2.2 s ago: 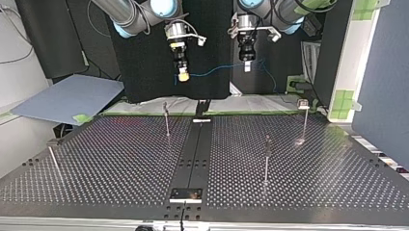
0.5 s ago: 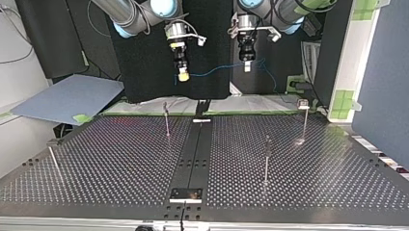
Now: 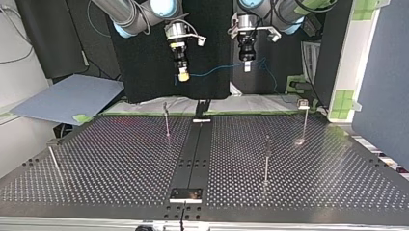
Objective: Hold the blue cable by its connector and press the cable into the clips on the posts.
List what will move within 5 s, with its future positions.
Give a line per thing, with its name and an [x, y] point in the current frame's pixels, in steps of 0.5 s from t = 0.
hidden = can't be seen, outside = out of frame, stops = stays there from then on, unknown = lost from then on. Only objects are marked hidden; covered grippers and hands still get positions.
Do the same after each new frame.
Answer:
robot's left gripper: [247, 70] [247, 70] [247, 70] [247, 70] [247, 70] [248, 70] [249, 70] [253, 66] [253, 66] [253, 65] [257, 67]
robot's right gripper: [184, 76] [184, 76] [184, 76] [184, 76] [184, 76] [184, 76] [183, 76] [182, 68] [183, 71] [189, 77] [189, 83]

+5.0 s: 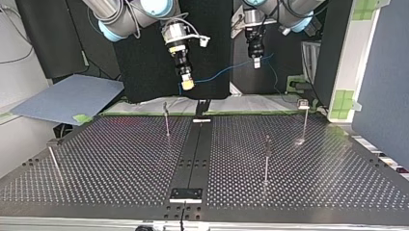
blue cable: [239, 66] [241, 71] [244, 78] [249, 85] [253, 91] [255, 94] [258, 100] [263, 109] [269, 116] [270, 122] [259, 123]
robot's left gripper: [257, 67] [258, 77] [263, 82] [272, 99] [277, 100] [278, 102] [288, 113] [303, 121] [314, 129] [317, 137] [291, 130]
robot's right gripper: [189, 83] [190, 88] [197, 92] [205, 95] [210, 98] [212, 100] [214, 108] [217, 114] [220, 120] [220, 122] [212, 128]

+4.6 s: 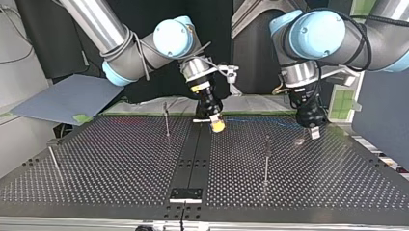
blue cable: [270, 123] [257, 123] [255, 126] [254, 128] [255, 129] [259, 131] [257, 131] [257, 133] [256, 135] [255, 135] [254, 143]
robot's left gripper: [316, 137] [284, 130] [286, 134] [287, 136] [288, 137] [301, 140] [294, 142] [293, 147] [292, 149] [289, 153] [289, 157]
robot's right gripper: [219, 123] [211, 130] [206, 132] [202, 135] [205, 133] [204, 135] [204, 137] [206, 140] [204, 143] [200, 145] [196, 147]

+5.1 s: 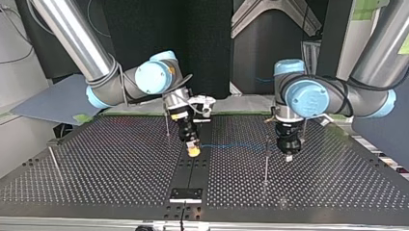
robot's left gripper: [289, 160] [293, 161] [292, 160] [292, 164] [299, 162] [296, 147] [289, 141] [289, 136] [278, 134] [272, 139] [266, 135]
robot's right gripper: [195, 147] [193, 151] [190, 152] [183, 155] [178, 157] stops

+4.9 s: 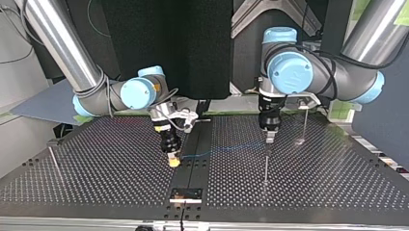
robot's left gripper: [268, 135] [261, 140] [256, 138] [253, 137] [248, 149] [243, 149] stops

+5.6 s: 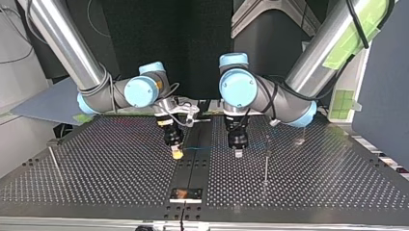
blue cable: [254, 146] [252, 144] [251, 141] [250, 138] [248, 135] [246, 131] [244, 129] [244, 123] stops
robot's left gripper: [239, 156] [227, 153] [220, 139] [209, 128] [199, 121] [192, 116] [188, 113] [189, 107] [191, 99] [189, 98] [186, 94]
robot's right gripper: [179, 150] [176, 135] [168, 126] [161, 115] [152, 109] [149, 105] [146, 104] [148, 103] [150, 103] [148, 100] [150, 96]

